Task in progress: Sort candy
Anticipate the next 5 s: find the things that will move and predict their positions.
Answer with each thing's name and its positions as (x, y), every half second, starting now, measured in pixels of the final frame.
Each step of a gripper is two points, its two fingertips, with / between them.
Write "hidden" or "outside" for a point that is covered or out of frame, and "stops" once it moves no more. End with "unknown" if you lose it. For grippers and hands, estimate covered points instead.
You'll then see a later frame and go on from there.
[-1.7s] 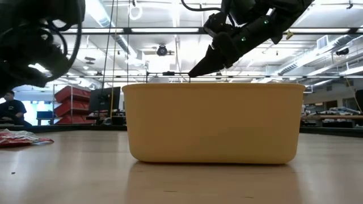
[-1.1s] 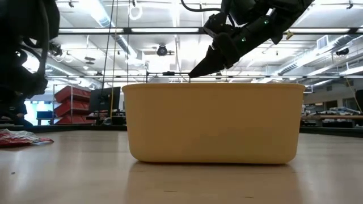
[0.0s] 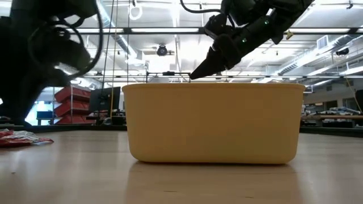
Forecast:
yellow plastic tub: (213, 123) (213, 123) (213, 123) (213, 123) (213, 123) (213, 123) (213, 123) (213, 123) (207, 123) stops
yellow and orange candy packet: hidden hidden hidden hidden (54, 94) (109, 79) (147, 74) (193, 71) hidden hidden hidden
robot's left gripper: (19, 118)/(11, 117) outside outside outside (48, 93)/(48, 93) (141, 81)/(141, 81) (168, 61)/(168, 61) (206, 62)/(206, 62) (198, 101)/(197, 101) (176, 81)/(171, 79) (93, 83)/(93, 83)
robot's right gripper: (191, 77)/(192, 77) (192, 78)/(192, 78) (193, 79)/(193, 79) (193, 79)/(193, 79) (198, 71)/(199, 71) (216, 60)/(217, 61) (216, 64)/(218, 65) (216, 64)/(218, 65) (217, 64)/(218, 65) (216, 63)/(218, 65) (220, 78)/(220, 78)

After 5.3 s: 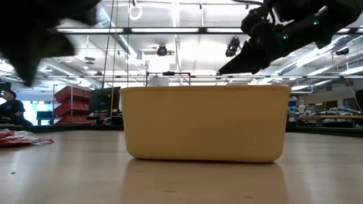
robot's left gripper: (23, 86)/(23, 86) outside outside outside outside outside outside outside outside outside outside
robot's right gripper: (220, 72)/(220, 72) (221, 63)/(221, 63) stops

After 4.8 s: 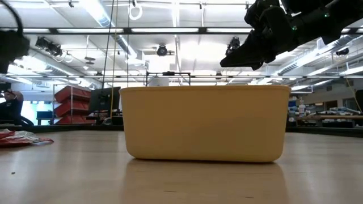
yellow plastic tub: (205, 123) (205, 123) (205, 123) (205, 123) (276, 124) (276, 124) (236, 123) (195, 123) (155, 123) (162, 123) (170, 123)
yellow and orange candy packet: hidden hidden hidden (134, 90) (192, 54) (218, 91) (193, 98) (167, 105) (142, 112) hidden hidden
robot's left gripper: outside outside outside (136, 83)/(136, 83) (190, 47)/(190, 47) (213, 87)/(213, 87) (171, 110)/(171, 110) (138, 110)/(131, 110) (150, 75)/(143, 72) (139, 106)/(138, 106) (159, 94)/(158, 94)
robot's right gripper: (222, 64)/(222, 64) (222, 64)/(222, 64) (222, 61)/(222, 62) (231, 55)/(230, 56) (232, 59)/(232, 59) (233, 60)/(233, 60) (234, 63)/(234, 64) (235, 62)/(234, 65) (235, 61)/(234, 66) (237, 67)/(237, 68) (236, 65)/(235, 66)

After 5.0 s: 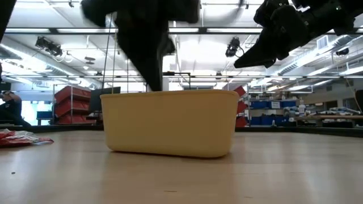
green candy in clear wrapper: (18, 135) (18, 135) (18, 135) (16, 135) (26, 134) (52, 134) (78, 133) stops
robot's left gripper: (159, 94)/(158, 94) (104, 61)/(104, 61) (14, 102)/(15, 101) outside (16, 140)/(19, 141) (68, 115)/(68, 115) (148, 60)/(148, 60) (182, 91)/(182, 91) (184, 116)/(184, 116) (179, 111)/(181, 110) (167, 90)/(167, 90)
robot's right gripper: (236, 65)/(235, 66) (232, 61)/(231, 63) (218, 75)/(218, 77) (216, 83)/(217, 85) (216, 82)/(216, 84) (216, 82)/(216, 84) (216, 77)/(216, 78) stops

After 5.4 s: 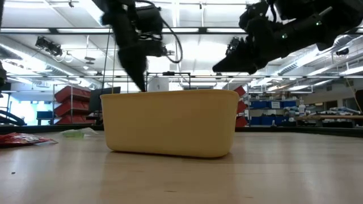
green candy in clear wrapper: (78, 133) (78, 133) (78, 133) (78, 133) (107, 112) (135, 90) hidden hidden hidden hidden hidden
robot's left gripper: (145, 93)/(145, 93) (86, 91)/(86, 91) (80, 109)/(76, 110) (74, 126)/(67, 130) (66, 135)/(62, 137) (103, 110)/(103, 111) (159, 92)/(159, 92) (170, 114)/(170, 114) (168, 113)/(167, 115) (161, 103)/(161, 103) (141, 87)/(141, 87)
robot's right gripper: (214, 70)/(214, 70) (212, 55)/(212, 56) (211, 51)/(211, 52) (211, 52)/(211, 52) (211, 52)/(211, 52) (211, 52)/(211, 53) (209, 59)/(209, 59) (210, 62)/(210, 63) (210, 62)/(210, 64) (210, 64)/(211, 65) (211, 62)/(211, 62)

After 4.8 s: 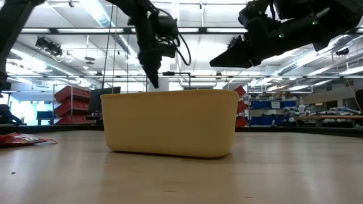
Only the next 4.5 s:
red Skittles packet: (5, 138) (5, 138) (5, 138) (5, 138) (4, 138) (2, 138) (2, 138) hidden (96, 86) (162, 84)
red candy packet: (25, 140) (25, 140) (25, 140) (25, 140) (25, 140) (25, 140) (23, 140) (15, 141) stops
robot's left gripper: (156, 88)/(156, 88) (107, 84)/(107, 84) (18, 74)/(17, 74) outside outside (17, 129)/outside (3, 146)/outside outside (90, 82)/(90, 82) (175, 64)/(175, 64)
robot's right gripper: (211, 64)/(211, 64) (208, 60)/(208, 60) (197, 73)/(197, 73) (194, 68)/(194, 69) (194, 68)/(194, 69) (194, 68)/(194, 69) (194, 68)/(194, 69) (194, 68)/(194, 69) (196, 63)/(196, 64) (211, 52)/(211, 53)

